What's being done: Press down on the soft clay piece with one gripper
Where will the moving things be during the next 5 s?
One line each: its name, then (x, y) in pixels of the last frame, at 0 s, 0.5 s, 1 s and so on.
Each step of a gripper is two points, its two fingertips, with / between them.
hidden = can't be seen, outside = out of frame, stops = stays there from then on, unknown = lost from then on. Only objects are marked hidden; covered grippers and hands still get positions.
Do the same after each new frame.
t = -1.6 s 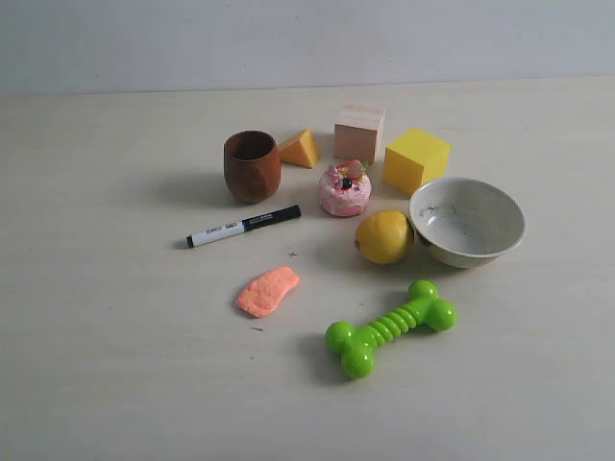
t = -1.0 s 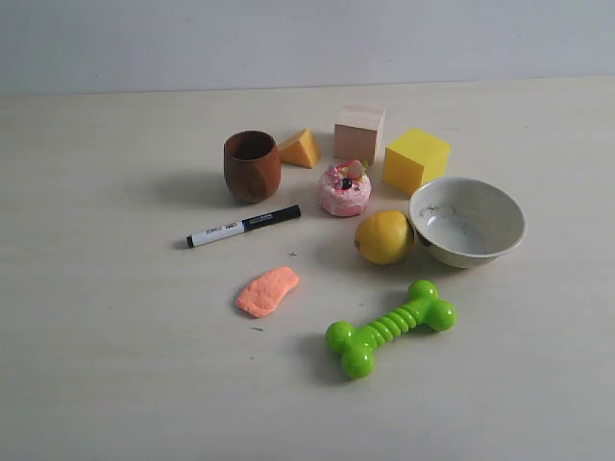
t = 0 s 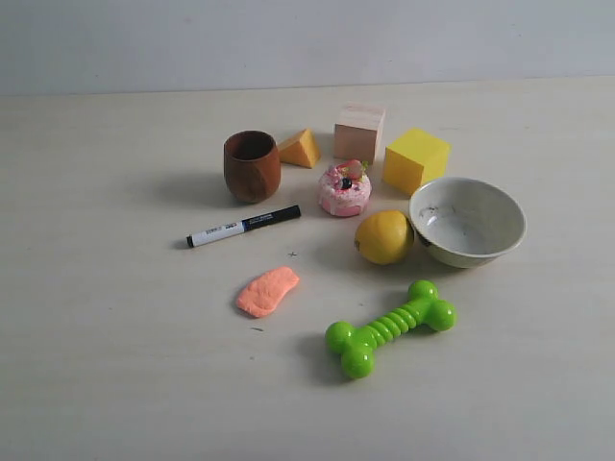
robot's left gripper: outside (79, 68)/(80, 69) (106, 97)/(107, 97) (226, 201)/(227, 202) (268, 235)/(269, 235) (268, 284)/(269, 285) (278, 297)/(278, 298) (283, 283)/(284, 283) (273, 294)/(274, 294) (272, 303)/(272, 304) (272, 303)/(272, 304)

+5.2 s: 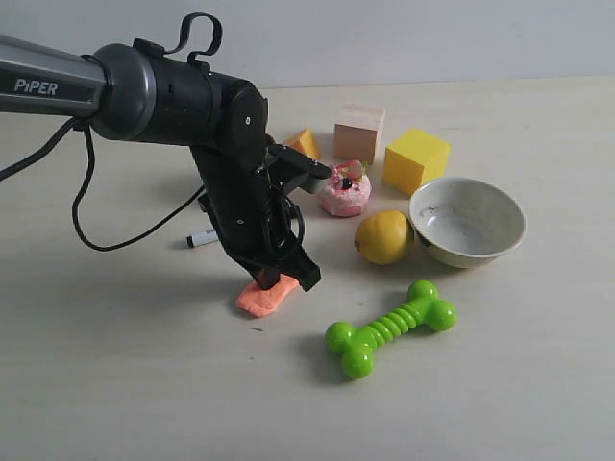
salmon-pink soft clay piece: (267, 291) (267, 291) (264, 298) (262, 303) stops
robot's left gripper: (272, 303)/(272, 304) (272, 304)/(272, 305) (275, 294)/(275, 295) (280, 273)/(280, 273) (298, 170)/(299, 170) (209, 80)/(210, 80) (126, 1)/(127, 2) outside outside outside outside

